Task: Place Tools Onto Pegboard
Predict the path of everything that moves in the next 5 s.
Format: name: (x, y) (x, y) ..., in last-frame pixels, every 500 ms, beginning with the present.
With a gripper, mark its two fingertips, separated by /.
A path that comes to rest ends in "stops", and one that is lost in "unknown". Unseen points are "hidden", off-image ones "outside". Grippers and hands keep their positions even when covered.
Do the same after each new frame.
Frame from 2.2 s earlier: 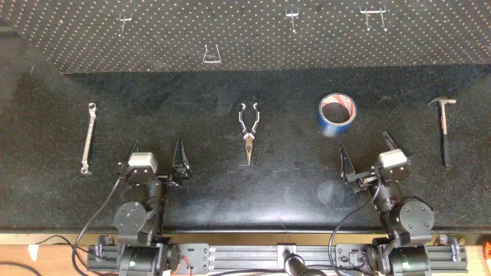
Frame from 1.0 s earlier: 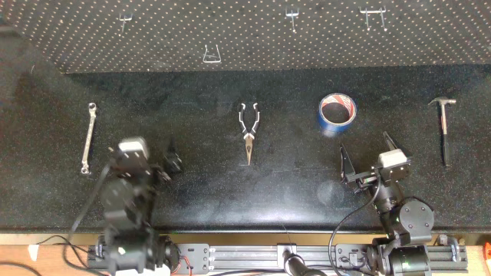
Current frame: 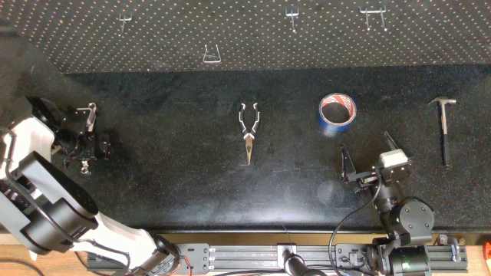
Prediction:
silver wrench: (88, 138) (84, 110) (129, 77) (130, 69) (137, 47) (139, 43) stops
left gripper: (81, 138)/(101, 138) (81, 110)/(88, 110) (126, 79)/(133, 78) (125, 76)/(136, 75) (126, 82)/(155, 80) (205, 114)/(237, 112) (233, 123)/(267, 121) (235, 124)/(265, 123) (237, 124)/(262, 123) (238, 125)/(259, 124) (218, 91)/(238, 90)

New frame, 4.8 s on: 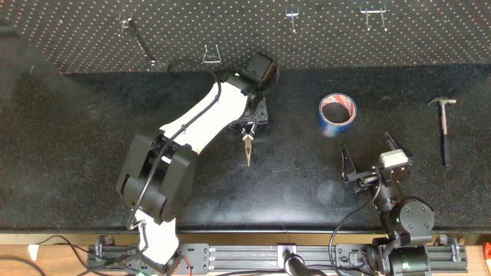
black and white pliers: (248, 133) hidden hidden hidden (219, 48) stops
blue tape roll: (337, 113) (337, 113) (337, 113) (337, 113) (337, 113) (337, 113) (337, 113) (337, 113) (337, 113) (311, 62) (293, 31)
left gripper: (239, 125)/(258, 124) (188, 40)/(209, 40) (202, 46)/(221, 46) (198, 47)/(220, 47) (194, 46)/(229, 46) (172, 81)/(213, 81) (138, 141)/(180, 138) stops
right gripper: (341, 143)/(385, 131) (341, 143)/(385, 131) (341, 143)/(385, 131) (341, 143)/(385, 131) (341, 143)/(385, 131) (342, 143)/(385, 131) (342, 143)/(386, 131) (326, 113)/(361, 109) (320, 115)/(335, 112) (293, 70)/(302, 67) (275, 43)/(287, 40)

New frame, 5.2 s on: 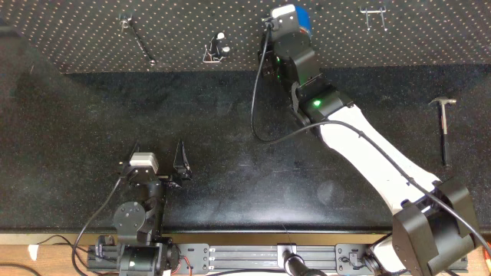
black-handled hammer: (443, 129) (443, 129) (443, 129) (442, 128) (440, 109) (430, 41) (376, 36) (370, 31) stops
right gripper: (272, 41)/(287, 38) (310, 89)/(339, 81) (428, 134)/(462, 135) (428, 134)/(453, 135) (436, 116)/(443, 117) (423, 60)/(431, 61) (369, 62)/(386, 62) (355, 92)/(393, 90) (352, 131)/(399, 126) (354, 135)/(399, 129) (355, 139)/(400, 132)

